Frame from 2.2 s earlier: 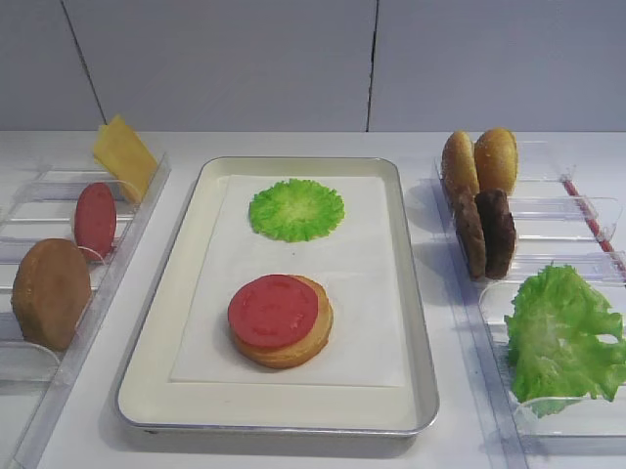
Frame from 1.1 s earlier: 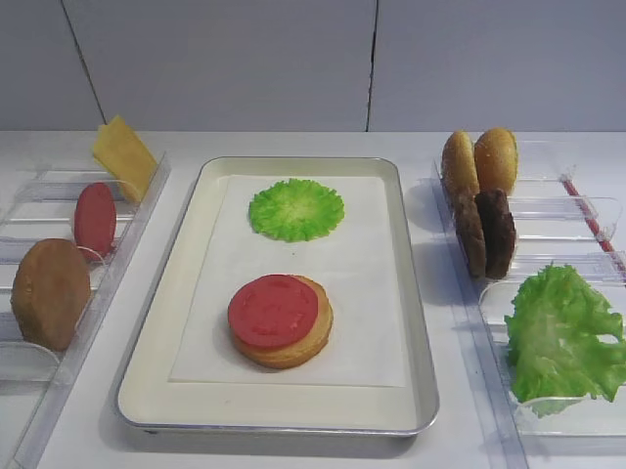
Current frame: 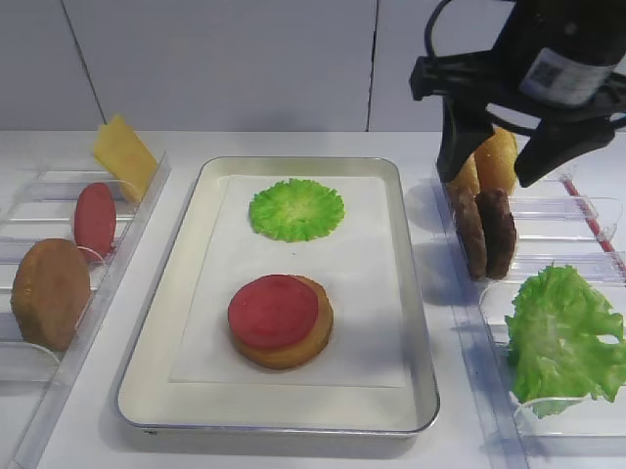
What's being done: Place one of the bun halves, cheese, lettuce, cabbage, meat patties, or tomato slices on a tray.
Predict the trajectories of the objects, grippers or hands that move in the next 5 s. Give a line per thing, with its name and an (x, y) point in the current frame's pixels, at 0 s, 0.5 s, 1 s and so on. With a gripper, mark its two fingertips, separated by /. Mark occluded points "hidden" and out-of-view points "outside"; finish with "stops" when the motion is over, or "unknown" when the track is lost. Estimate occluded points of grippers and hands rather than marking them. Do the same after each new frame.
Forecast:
brown meat patty: (469, 233) (469, 233) (469, 233) (469, 233) (471, 232) (478, 215) (464, 165) (343, 179) (247, 224) (257, 265) (274, 267)
robot's right gripper: (452, 172)/(515, 175) (431, 182)/(488, 184) (433, 199)/(489, 200) (433, 217)/(486, 217) (455, 218)/(476, 217) (473, 193)/(493, 192) (474, 134)/(495, 135) (342, 163)/(360, 169) (273, 199)/(286, 211) (275, 263)/(285, 274) (303, 248)/(310, 262)

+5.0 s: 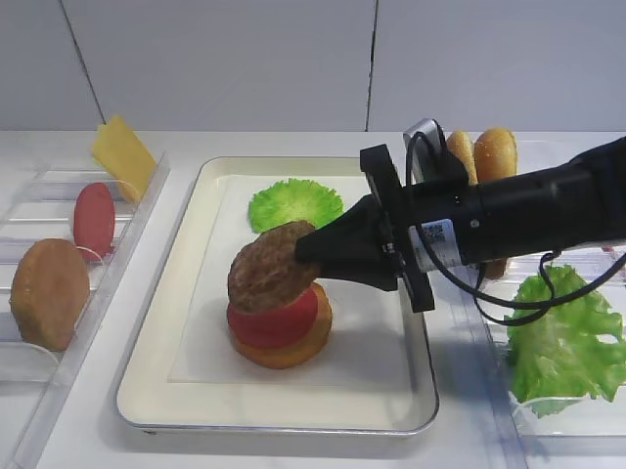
brown meat patty: (275, 267) (280, 275) (281, 271) (277, 278) (275, 285) (278, 287) (279, 292) (279, 294) (278, 296) (276, 299) (277, 302)
robot's right gripper: (303, 250)/(310, 263) (308, 258)/(316, 271) (309, 252)/(317, 265) (296, 266)/(305, 278) (301, 267)/(309, 279) (301, 263)/(318, 285) (301, 271)/(320, 294) (302, 280)/(321, 304) (295, 286)/(316, 309) (296, 289)/(317, 313) (295, 291)/(317, 315)

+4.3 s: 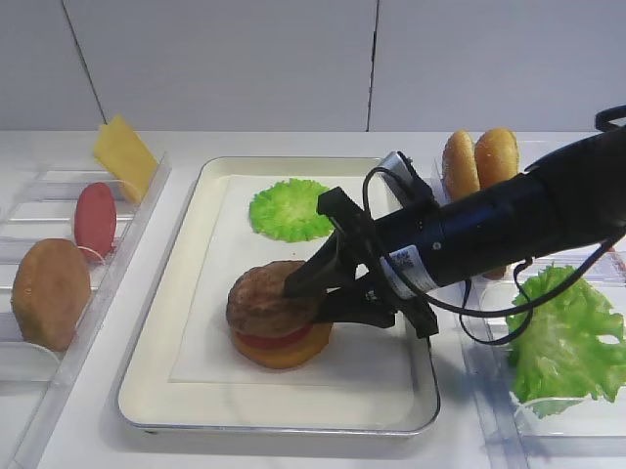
robot's right gripper: (296, 288)/(317, 311) (295, 291)/(317, 314) (295, 293)/(317, 317) (304, 301)/(329, 322) (307, 299)/(334, 317) (303, 273)/(331, 291) (317, 246)/(348, 261) (443, 181)/(483, 184) outside outside outside

